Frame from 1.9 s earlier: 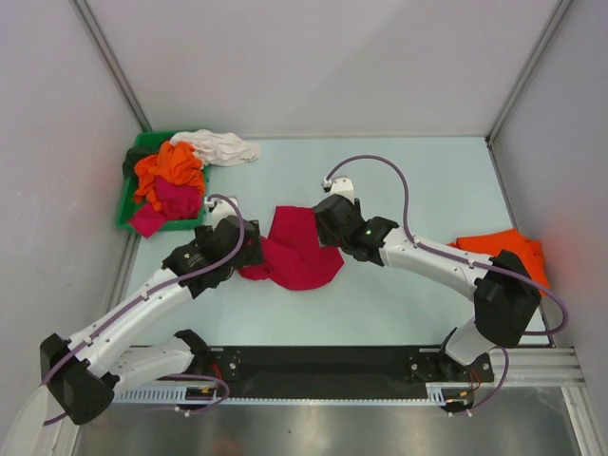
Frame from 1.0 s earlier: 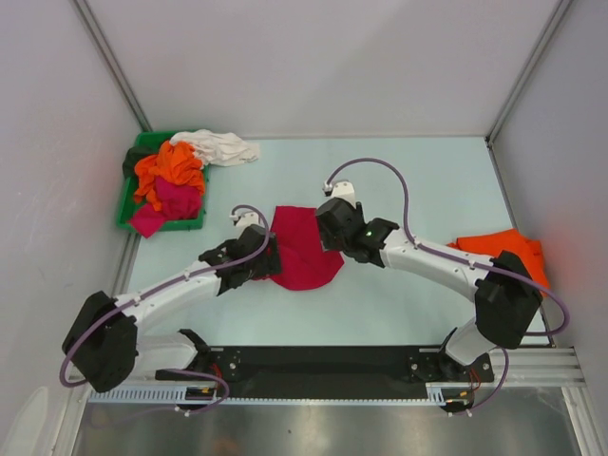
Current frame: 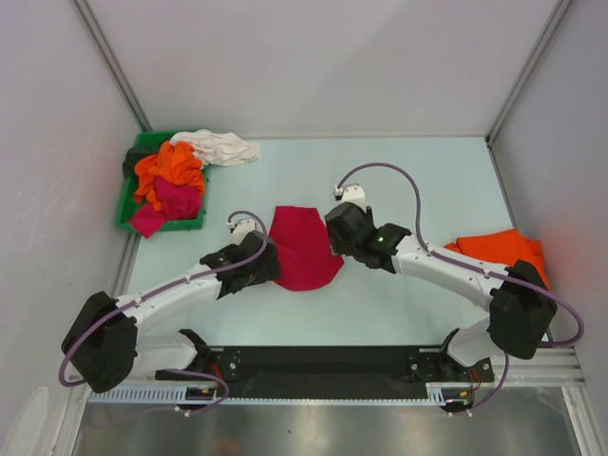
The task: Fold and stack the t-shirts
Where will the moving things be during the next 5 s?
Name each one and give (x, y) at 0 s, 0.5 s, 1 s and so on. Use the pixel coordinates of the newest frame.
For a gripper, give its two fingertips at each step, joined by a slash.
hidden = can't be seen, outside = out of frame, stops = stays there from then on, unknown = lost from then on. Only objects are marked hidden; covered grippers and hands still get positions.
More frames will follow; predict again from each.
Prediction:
crimson t-shirt: (293, 252) (293, 252) (293, 252) (284, 245) (271, 239) (259, 226) (262, 200) (253, 192) (278, 203) (262, 205) (256, 213)
robot's left gripper: (250, 275)/(275, 270) (254, 279)/(267, 277) (261, 272)/(261, 272) (235, 204)/(235, 204) (215, 207)/(215, 207) (209, 159)/(209, 159) (241, 121)/(241, 121) (215, 113)/(215, 113) (266, 120)/(266, 120) (238, 128)/(238, 128) (236, 135)/(236, 135)
robot's right gripper: (337, 242)/(358, 237) (341, 245)/(362, 240) (342, 244)/(363, 239) (336, 243)/(357, 239) (321, 246)/(341, 242) (319, 247)/(340, 242) (326, 247)/(347, 242) (319, 255)/(339, 249) (301, 275)/(320, 263) (298, 243)/(320, 233) (275, 247)/(296, 236)

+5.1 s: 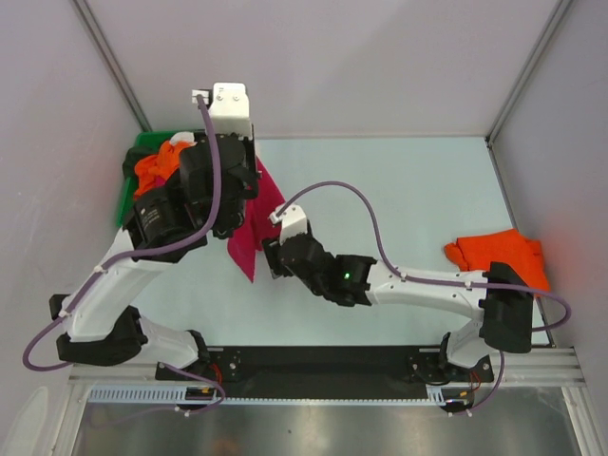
crimson t-shirt: (256, 215) (268, 218) (266, 201) (265, 194) (264, 194) (264, 195) (267, 211) (265, 211) (270, 214) (312, 235) (397, 224)
robot's left gripper: (237, 135)/(237, 135) (252, 134)/(252, 134) (243, 116)/(243, 116) (248, 118)/(248, 118) (247, 119)/(247, 119) (247, 120)/(247, 120) (249, 134)/(249, 134) (249, 133)/(249, 133) (256, 137)/(256, 137) (280, 145)/(297, 145) (305, 171)/(337, 175)
robot's right gripper: (270, 253)/(291, 241) (266, 278)/(287, 264) (271, 271)/(290, 259) (259, 262)/(278, 250) (255, 264)/(273, 252) (255, 257)/(273, 246) (249, 255)/(267, 244) (256, 252)/(266, 246) (280, 238)/(280, 238) (348, 200)/(348, 200) (433, 157)/(433, 157)

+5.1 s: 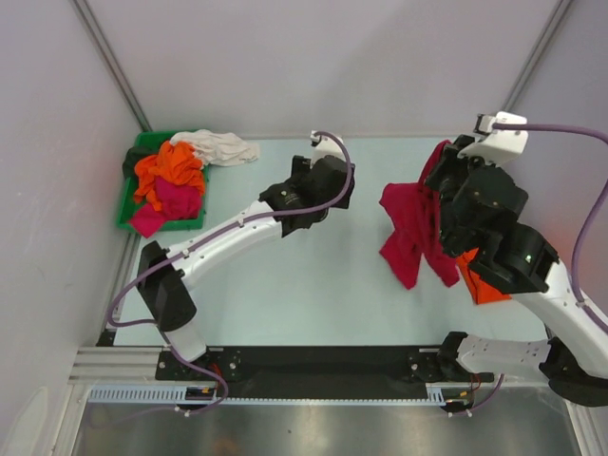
crimson t-shirt: (422, 219) (398, 198) (358, 183) (361, 198) (357, 179) (354, 196) (355, 216) (363, 212) (386, 213) (385, 216) (385, 222)
robot's left gripper: (308, 184)/(340, 188) (315, 214)/(346, 219) (297, 207)/(328, 209) (265, 200)/(298, 198) (245, 204)/(278, 199) (252, 205)/(285, 202) (279, 209)/(310, 208) (289, 214)/(318, 209) (320, 224)/(345, 218) (318, 207)/(342, 197) (346, 208)/(367, 198)
robot's right gripper: (447, 144)/(447, 144) (410, 101)/(410, 101) (426, 100)/(426, 100) (353, 125)/(353, 125) (400, 120)/(400, 120) (374, 129)/(374, 129) (365, 133)/(365, 133) (389, 130)/(389, 130) (393, 139)/(393, 139) (413, 144)/(413, 144) (416, 158)/(416, 158)

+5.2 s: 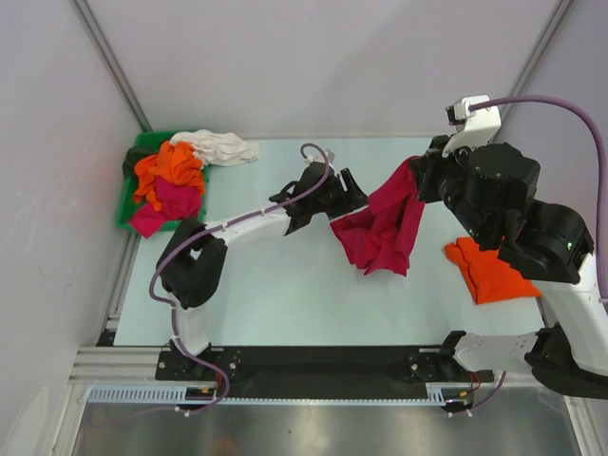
crimson t-shirt: (386, 224) (387, 226) (387, 226) (388, 227) (369, 222) (337, 200) (309, 191) (306, 201) (307, 211) (310, 214) (309, 216)
robot's left gripper: (354, 208)/(369, 201) (347, 214)/(361, 208) (341, 226)/(356, 219) (356, 222)/(357, 222) (335, 205)/(335, 205) (254, 125)/(254, 125) (202, 125)/(202, 125) (186, 150)/(186, 150) (190, 175)/(190, 175) (173, 167)/(173, 167) (179, 193)/(179, 193)
robot's right gripper: (414, 159)/(414, 159) (413, 160)/(413, 160) (414, 160)/(414, 160) (416, 160)/(416, 160) (421, 163)/(421, 163) (444, 151)/(444, 151) (444, 130)/(444, 130) (457, 125)/(457, 125) (450, 136)/(450, 136) (466, 137)/(466, 137) (473, 160)/(473, 160)

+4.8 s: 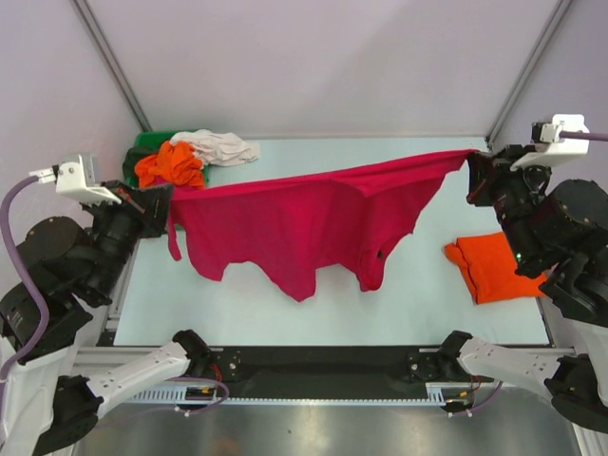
crimson t-shirt: (308, 219) (311, 213) (316, 209) (327, 206) (328, 220) (319, 246) (309, 255) (305, 244) (300, 229) stops
robot's left gripper: (169, 182)/(169, 182) (196, 184)/(196, 184) (236, 124)/(236, 124) (245, 132)/(245, 132) (209, 166)/(209, 166) (213, 172)/(213, 172) (236, 188)/(236, 188) (243, 165)/(243, 165) (231, 151)/(235, 150) (216, 152)/(238, 145) (241, 195)/(267, 190)
robot's right gripper: (476, 150)/(476, 150) (459, 154)/(459, 154) (423, 105)/(423, 105) (412, 133)/(412, 133) (475, 130)/(475, 130) (445, 138)/(445, 138) (407, 161)/(407, 161) (393, 152)/(393, 152) (374, 143)/(374, 143) (367, 146)/(393, 151) (335, 163)/(367, 163)

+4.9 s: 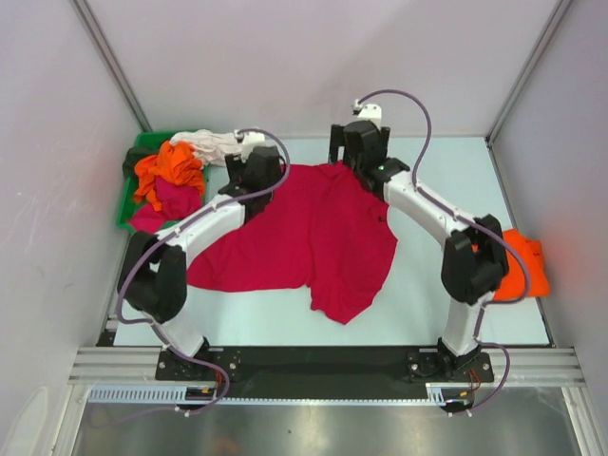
crimson t-shirt: (300, 231) (300, 231) (300, 231) (300, 231) (301, 231) (301, 232) (314, 244) (320, 250) stops
robot's left gripper: (240, 175)/(267, 170) (255, 233)/(282, 233) (253, 238)/(279, 236) (250, 244)/(277, 241) (252, 248)/(278, 245) (251, 248)/(278, 246) (252, 248)/(279, 246) (251, 249)/(279, 247) (246, 246)/(274, 243) (254, 238)/(282, 235) (253, 238)/(280, 235)
robot's right gripper: (341, 150)/(373, 151) (352, 226)/(381, 225) (365, 241)/(377, 242) (359, 288)/(374, 289) (364, 299)/(376, 300) (376, 303)/(376, 303) (403, 322)/(403, 322) (409, 323)/(409, 323) (389, 308)/(416, 321) (368, 215)/(383, 221) (351, 171)/(356, 173)

